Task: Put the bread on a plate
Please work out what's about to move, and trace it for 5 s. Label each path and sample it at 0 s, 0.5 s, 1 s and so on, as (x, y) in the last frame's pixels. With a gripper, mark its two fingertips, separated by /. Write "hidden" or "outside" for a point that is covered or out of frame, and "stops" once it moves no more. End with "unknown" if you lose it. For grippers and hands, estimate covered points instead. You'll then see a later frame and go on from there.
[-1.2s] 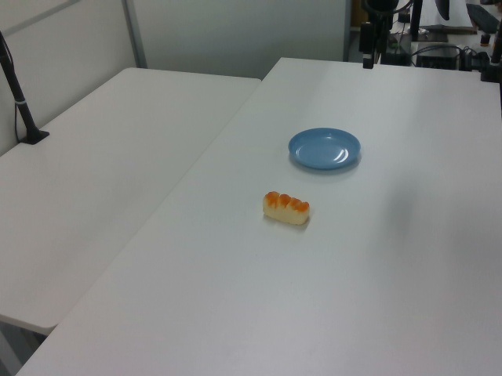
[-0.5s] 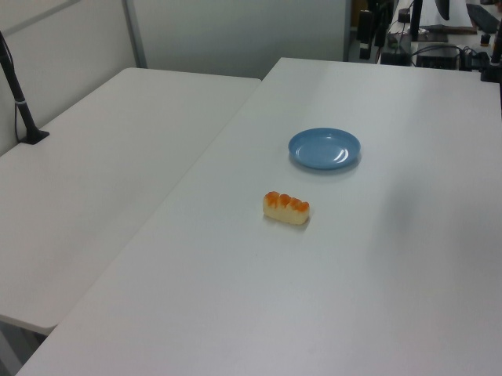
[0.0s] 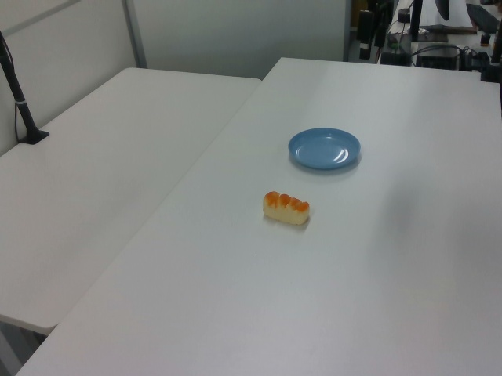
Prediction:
toy bread with orange top: (286, 208) (286, 208) (286, 208) (286, 208) (286, 208) (286, 208) (283, 206) (291, 168) (309, 134) (321, 127) (321, 139)
gripper: (378, 47)/(365, 59) (373, 60)/(361, 73) (337, 113)/(322, 127) (315, 165)/(298, 182) (297, 191)/(280, 210) (295, 203)/(278, 222) (288, 212)/(284, 217) (293, 173)/(289, 177) (315, 131)/(311, 135) (326, 128)/(323, 132) (324, 145)/(320, 150)

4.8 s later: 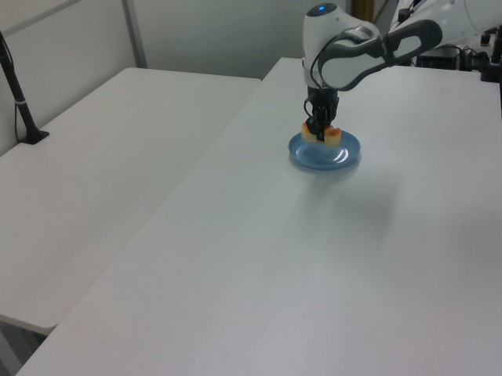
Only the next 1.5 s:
toy bread with orange top: (322, 135) (320, 145) stops
gripper: (325, 138)/(321, 143) (325, 147)/(318, 155) (328, 132)/(312, 149) (347, 82)/(329, 96)

